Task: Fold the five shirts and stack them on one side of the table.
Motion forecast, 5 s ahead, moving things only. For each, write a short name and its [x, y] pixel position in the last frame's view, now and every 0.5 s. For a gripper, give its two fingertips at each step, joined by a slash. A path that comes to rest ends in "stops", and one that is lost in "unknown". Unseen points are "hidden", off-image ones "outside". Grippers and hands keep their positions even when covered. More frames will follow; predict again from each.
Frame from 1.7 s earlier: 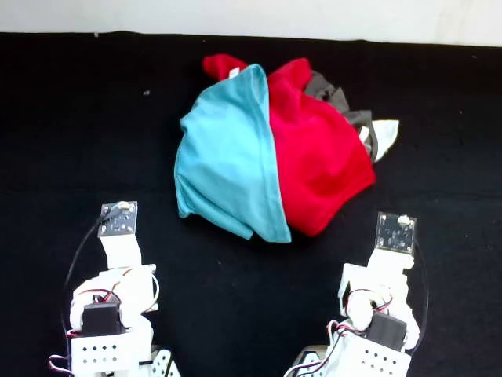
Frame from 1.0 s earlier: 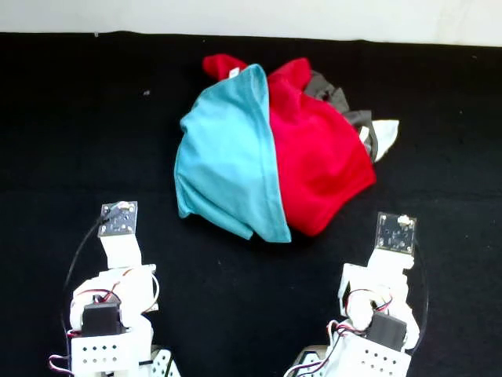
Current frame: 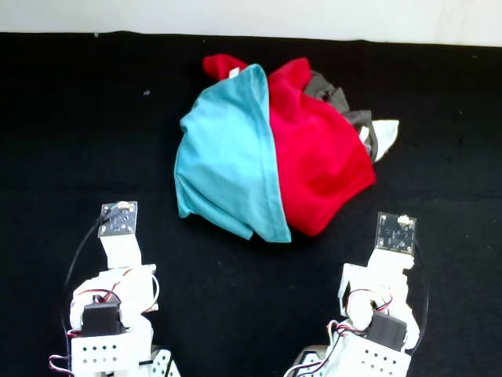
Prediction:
turquoise shirt: [231, 157] [231, 157] [231, 157] [231, 157] [232, 158] [233, 159] [220, 166] [155, 199] [91, 233] [48, 255] [40, 260]
red shirt: [302, 147] [302, 147] [302, 147] [302, 147] [302, 147] [302, 147] [283, 148] [185, 156] [88, 164] [29, 173] [28, 183]
dark gray printed shirt: [333, 118] [333, 118] [333, 118] [333, 118] [333, 118] [333, 118] [314, 121] [216, 136] [118, 151] [58, 161] [54, 165]
white shirt: [376, 139] [376, 139] [376, 139] [376, 139] [376, 139] [376, 139] [357, 144] [261, 167] [164, 190] [104, 205] [99, 205]
dark blue shirt: hidden hidden hidden hidden hidden hidden hidden hidden hidden [89, 136] [73, 141]
left gripper: [132, 284]/[138, 284] [139, 278]/[146, 279] [146, 272]/[153, 273] [154, 265]/[161, 267] [190, 229]/[218, 231] [226, 192]/[275, 196] [237, 167]/[298, 171] [146, 189]/[185, 190] [55, 211]/[72, 209] [2, 216]/[12, 211] [8, 196]/[29, 190]
right gripper: [373, 281]/[366, 280] [373, 281]/[366, 280] [373, 281]/[366, 280] [373, 281]/[366, 280] [373, 281]/[366, 280] [373, 281]/[366, 280] [373, 281]/[366, 280] [373, 281]/[366, 280] [373, 281]/[366, 280] [372, 276]/[366, 274] [370, 261]/[364, 260]

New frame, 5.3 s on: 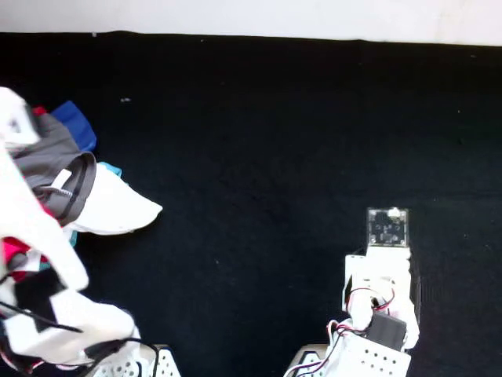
red shirt: [27, 188] [27, 188] [27, 188] [27, 188] [27, 189] [28, 193] [30, 199] [31, 204] stops
dark gray printed shirt: [51, 167] [51, 167] [51, 167] [51, 167] [52, 168] [61, 164] [127, 150] [193, 135] [220, 145] [222, 170] [223, 196]
white shirt: [96, 206] [96, 206] [96, 206] [96, 206] [96, 206] [96, 208] [97, 218] [98, 228] stops
left gripper: [11, 185]/[39, 177] [61, 179]/[107, 173] [17, 173]/[52, 159] [40, 145]/[78, 136] [48, 166]/[88, 161] [59, 157]/[67, 155] [135, 112]/[144, 112] [212, 67]/[222, 69] [211, 83]/[221, 85] [159, 140]/[167, 139] [106, 196]/[114, 194]
right gripper: [369, 253]/[363, 251] [383, 236]/[376, 235] [397, 220]/[390, 220] [407, 199]/[399, 197] [409, 216]/[402, 214] [406, 220]/[399, 218] [406, 220]/[399, 218] [406, 220]/[399, 218] [396, 209]/[384, 207] [380, 191]/[359, 189] [363, 172]/[333, 170]

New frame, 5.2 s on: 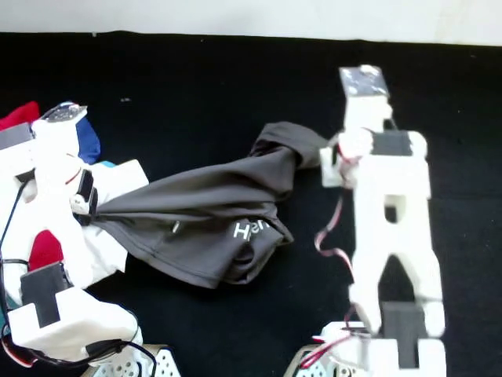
dark gray printed shirt: [224, 206] [222, 206] [260, 197] [315, 187] [320, 187] [328, 186] [324, 170] [318, 149] [302, 192] [278, 195] [275, 195]
left gripper: [85, 219]/[93, 216] [90, 220]/[98, 217] [122, 198]/[137, 198] [163, 168]/[187, 173] [192, 196]/[215, 204] [212, 182]/[222, 184] [186, 137]/[193, 137] [149, 88]/[156, 88] [113, 105]/[120, 104] [149, 142]/[156, 140] [132, 139]/[139, 137]
right gripper: [357, 165]/[323, 163] [316, 159]/[290, 160] [352, 146]/[336, 146] [432, 130]/[425, 128] [441, 132]/[434, 130] [444, 135]/[437, 133] [463, 119]/[455, 117] [485, 99]/[476, 97] [481, 88]/[472, 86] [435, 134]/[408, 130] [345, 192]/[308, 196]

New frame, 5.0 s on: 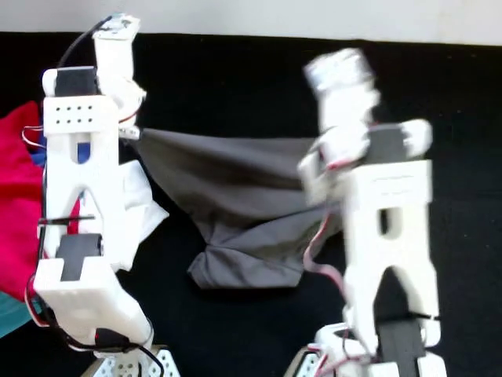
dark gray printed shirt: [275, 195] [275, 195] [279, 188] [282, 185] [281, 177] [277, 167] [274, 168] [273, 170] [281, 171] [294, 176] [300, 178]
left gripper: [132, 139]/[139, 137] [134, 141]/[141, 138] [135, 143]/[142, 140] [135, 145]/[142, 143] [128, 145]/[136, 143] [118, 143]/[125, 140] [113, 144]/[120, 141] [111, 149]/[118, 146] [133, 173]/[141, 173] [168, 190]/[183, 195] [193, 196]/[214, 205]
right gripper: [345, 192]/[308, 196] [280, 269]/[255, 282] [327, 227]/[313, 232] [340, 212]/[330, 214] [310, 216]/[298, 220] [298, 202]/[288, 206] [293, 214]/[275, 221] [295, 217]/[280, 223] [334, 203]/[326, 203] [393, 196]/[385, 194] [426, 189]/[418, 186]

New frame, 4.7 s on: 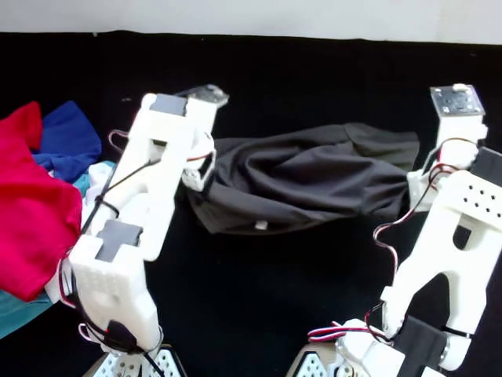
dark gray printed shirt: [300, 179] [299, 179] [296, 181] [298, 180] [298, 180] [298, 180] [298, 180] [295, 182] [292, 184] [288, 187] [287, 188]
left gripper: [182, 192]/[201, 200] [205, 208]/[226, 218] [231, 239]/[249, 252] [205, 198]/[224, 205] [223, 217]/[243, 229] [220, 216]/[239, 227] [214, 208]/[230, 218] [219, 222]/[231, 230] [225, 240]/[235, 247] [231, 259]/[238, 264] [228, 257]/[239, 265]
right gripper: [417, 196]/[410, 193] [427, 185]/[420, 183] [420, 184]/[413, 181] [415, 189]/[408, 187] stops

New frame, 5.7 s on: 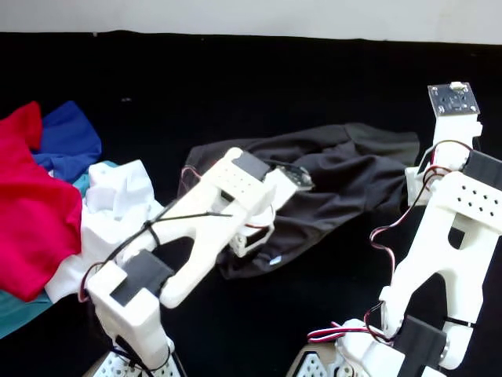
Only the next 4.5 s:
dark gray printed shirt: [286, 189] [286, 189] [286, 189] [288, 186] [285, 192] [285, 192] [285, 191] [295, 178] [312, 156] [325, 138]
left gripper: [224, 253]/[241, 267] [230, 252]/[248, 268] [235, 258]/[256, 273] [233, 241]/[240, 246] [246, 269]/[265, 283] [247, 269]/[260, 280] [249, 269]/[257, 275] [224, 228]/[231, 232] [184, 166]/[192, 170] [152, 116]/[160, 121]
right gripper: [417, 190]/[409, 188] [417, 190]/[409, 188] [417, 190]/[409, 188] [417, 190]/[409, 188] [417, 190]/[409, 188] [417, 190]/[409, 188] [417, 190]/[409, 188] [438, 161]/[431, 158] [473, 112]/[467, 109] [500, 72]/[496, 70]

